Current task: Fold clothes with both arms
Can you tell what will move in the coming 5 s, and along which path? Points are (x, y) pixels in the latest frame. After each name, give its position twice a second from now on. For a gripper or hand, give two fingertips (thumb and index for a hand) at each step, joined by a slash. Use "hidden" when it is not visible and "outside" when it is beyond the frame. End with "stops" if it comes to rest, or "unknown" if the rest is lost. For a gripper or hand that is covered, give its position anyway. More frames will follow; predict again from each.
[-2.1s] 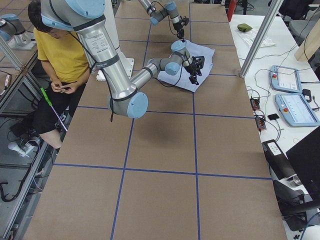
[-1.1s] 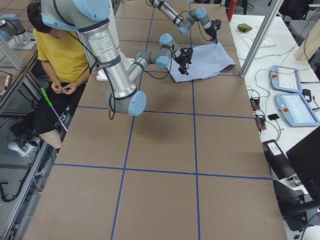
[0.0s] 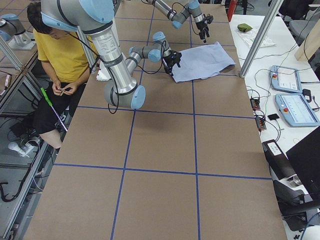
hand on the left: (62, 91)/(61, 94) (62, 91)/(62, 94) (64, 90)/(63, 94) (65, 88)/(65, 92) (63, 103)/(62, 107) (59, 125)/(57, 129) (59, 136)/(57, 140) (65, 134)/(62, 139) (67, 134)/(65, 139) (67, 135)/(64, 140) (65, 125)/(63, 131)
hand on the right: (62, 89)/(63, 92) (62, 89)/(64, 92) (63, 89)/(65, 92) (65, 87)/(66, 92) (62, 95)/(63, 99) (56, 106)/(60, 110) (55, 109)/(59, 113) (59, 104)/(62, 108) (60, 104)/(63, 108) (57, 109)/(62, 113) (58, 108)/(62, 112)
robot's left gripper: (208, 38)/(205, 43) (208, 38)/(205, 43) (208, 38)/(205, 43) (208, 38)/(205, 43) (208, 38)/(205, 43) (204, 38)/(202, 42) (182, 41)/(180, 42) (170, 48)/(171, 49) (166, 53)/(168, 54) (163, 56)/(165, 57) (163, 57)/(164, 59)

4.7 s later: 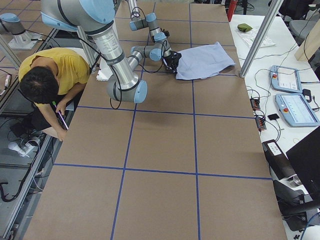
light blue shirt: (202, 62) (201, 62) (200, 63) (194, 64) (184, 67) (174, 70) (171, 71) (175, 72) (178, 72) (181, 73) (184, 73)
hand on the left: (66, 135)/(64, 140) (64, 119)/(62, 124) (61, 102)/(59, 108) (59, 94)/(58, 100) (59, 94)/(58, 100) (59, 94)/(58, 100) (58, 94)/(58, 100) (55, 85)/(54, 88) (46, 58)/(44, 57) (38, 32)/(34, 27) (37, 30)/(33, 24)
hand on the right: (57, 110)/(62, 115) (60, 106)/(63, 110) (63, 102)/(64, 106) (64, 99)/(64, 104) (62, 98)/(63, 102) (60, 97)/(62, 101) (61, 97)/(62, 100) (64, 97)/(64, 101) stops
robot's left gripper: (163, 57)/(164, 58) (163, 58)/(164, 59) (164, 58)/(164, 58) (164, 59)/(164, 59) (155, 55)/(155, 55) (147, 46)/(147, 46) (153, 44)/(153, 44) (165, 43)/(165, 43) (178, 50)/(178, 50) (185, 56)/(185, 56) (191, 55)/(191, 55)
robot's right gripper: (177, 73)/(176, 73) (177, 73)/(176, 73) (176, 73)/(176, 73) (168, 74)/(168, 75) (149, 71)/(149, 71) (140, 63)/(140, 63) (150, 61)/(150, 61) (165, 58)/(165, 59) (179, 65)/(179, 65) (188, 70)/(188, 70) (191, 72)/(191, 72)

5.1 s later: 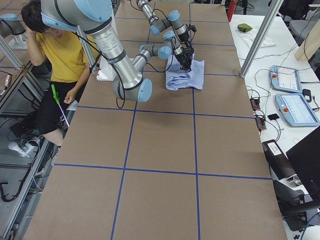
green-handled stick: (59, 106) (59, 106) (59, 106) (58, 106) (56, 108) stops
hand on the left: (37, 30)/(33, 25) (48, 57)/(45, 55) (59, 83)/(58, 86) (64, 96)/(63, 101) (63, 97)/(62, 101) (62, 97)/(62, 101) (61, 98)/(61, 102) (61, 98)/(60, 102) (61, 98)/(60, 102) (61, 98)/(60, 102) outside
robot's left gripper: (192, 54)/(192, 54) (194, 53)/(194, 53) (196, 43)/(195, 47) (197, 39)/(195, 44) (197, 39)/(195, 44) (197, 39)/(195, 44) (196, 39)/(195, 44) (196, 39)/(195, 44) (195, 38)/(194, 42) (191, 33)/(188, 37) (190, 17)/(186, 21)
robot's right gripper: (191, 72)/(191, 72) (195, 70)/(193, 74) (194, 62)/(190, 70) (181, 63)/(178, 71) (172, 68)/(169, 76) (173, 73)/(170, 80) (174, 79)/(172, 86) (175, 76)/(173, 84) (177, 68)/(175, 76) (182, 67)/(180, 77) (186, 78)/(185, 88)

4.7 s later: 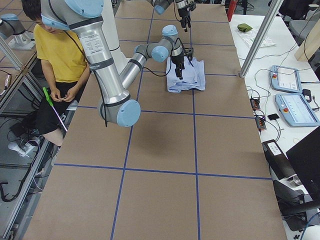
hand on the right: (65, 97)/(62, 100) (64, 96)/(61, 100) (64, 96)/(61, 100) (64, 98)/(67, 102) (64, 71)/(66, 72) (63, 43)/(65, 41) (62, 29)/(64, 24) (62, 29)/(64, 24) (63, 41)/(65, 38) (63, 63)/(65, 62) (63, 85)/(65, 87)
robot's left gripper: (190, 28)/(186, 32) (191, 8)/(185, 13) outside outside outside outside outside stops
robot's right gripper: (183, 70)/(182, 79) (187, 86)/(188, 96) (179, 117)/(182, 131) (157, 143)/(157, 161) (148, 152)/(146, 170) (147, 155)/(145, 173) (148, 155)/(146, 173) (148, 155)/(146, 173) (150, 154)/(148, 172) stops

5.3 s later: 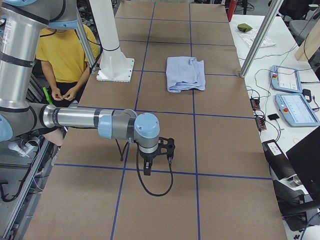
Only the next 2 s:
hand on the right: (63, 97)/(65, 99) (62, 81)/(57, 88) (61, 65)/(50, 76) (56, 46)/(48, 52) (53, 35)/(47, 38)

